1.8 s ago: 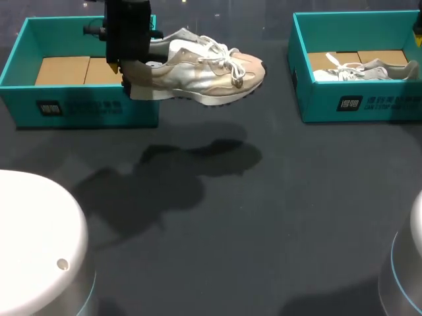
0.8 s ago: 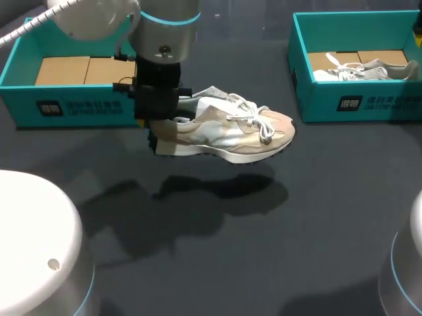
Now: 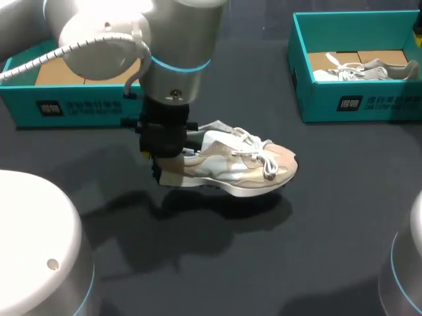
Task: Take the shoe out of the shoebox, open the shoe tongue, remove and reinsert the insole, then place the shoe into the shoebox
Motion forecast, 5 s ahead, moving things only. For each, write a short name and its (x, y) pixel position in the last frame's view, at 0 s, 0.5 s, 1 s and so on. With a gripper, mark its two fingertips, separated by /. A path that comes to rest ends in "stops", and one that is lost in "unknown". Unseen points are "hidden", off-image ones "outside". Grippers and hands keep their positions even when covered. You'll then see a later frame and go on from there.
beige and white sneaker: (226, 161) (226, 176) (228, 184) (230, 192) (230, 195) stops
robot's left gripper: (156, 156)/(149, 156) (160, 173)/(153, 173) (165, 186)/(158, 187) (168, 189)/(161, 189) (168, 193)/(161, 193) (171, 195)/(157, 195) (191, 172)/(153, 179) (175, 158)/(139, 178) (164, 152)/(135, 179) (148, 171)/(134, 203) (145, 170)/(137, 203)

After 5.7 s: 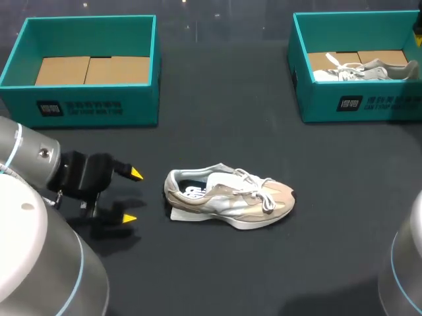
robot's left gripper: (139, 183)/(134, 218) (139, 188)/(138, 223) (137, 182)/(135, 214) (145, 183)/(143, 214) (151, 182)/(148, 212) (162, 180)/(159, 211) (167, 179)/(165, 210) (173, 179)/(171, 209) (176, 178)/(175, 208) (182, 179)/(182, 209) (189, 180)/(187, 210)

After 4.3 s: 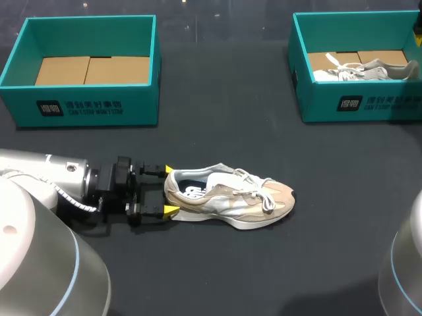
robot's left gripper: (179, 179)/(179, 209) (186, 179)/(186, 210) (193, 181)/(190, 210) (196, 182)/(193, 209) stops
robot's right gripper: (419, 45)/outside (419, 45)/outside (419, 45)/outside (419, 45)/outside (419, 45)/outside (419, 45)/outside (417, 47)/outside (382, 76)/outside (377, 88)/(419, 92) (333, 117)/(377, 120) (310, 140)/(354, 141)

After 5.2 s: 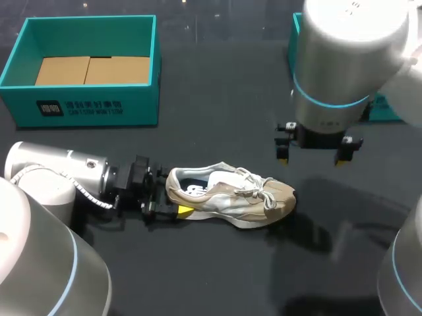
robot's right gripper: (286, 161)/(330, 162) (272, 161)/(315, 162) (251, 181)/(294, 179) (237, 182)/(279, 181) (218, 177)/(258, 177) (199, 182)/(239, 180) (189, 180)/(228, 176) (192, 180)/(230, 174) (199, 184)/(236, 174) (205, 187)/(239, 174) (215, 192)/(246, 175)

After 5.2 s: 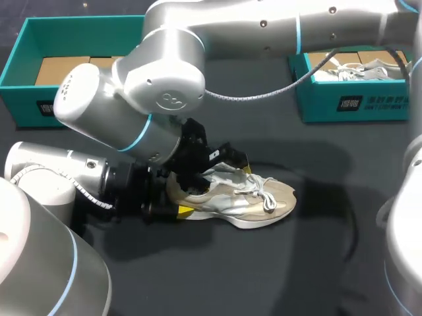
robot's right gripper: (218, 190)/(247, 173) (224, 185)/(247, 170) (228, 178)/(252, 164) (223, 189)/(252, 174) (219, 194)/(246, 178) (229, 186)/(241, 179) (228, 186)/(242, 179) (233, 183)/(245, 178) (233, 189)/(247, 182) (237, 180)/(239, 180) (249, 179)/(250, 179)

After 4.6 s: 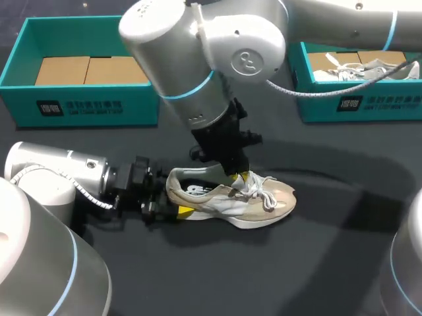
robot's right gripper: (241, 180)/(243, 179) (251, 179)/(252, 179) (267, 175)/(268, 175) (272, 177)/(274, 177) (280, 186)/(285, 187) (278, 187)/(307, 194) (279, 166)/(316, 172) (268, 146)/(296, 142) (255, 145)/(256, 144) (238, 150)/(238, 150) (219, 164)/(220, 164)

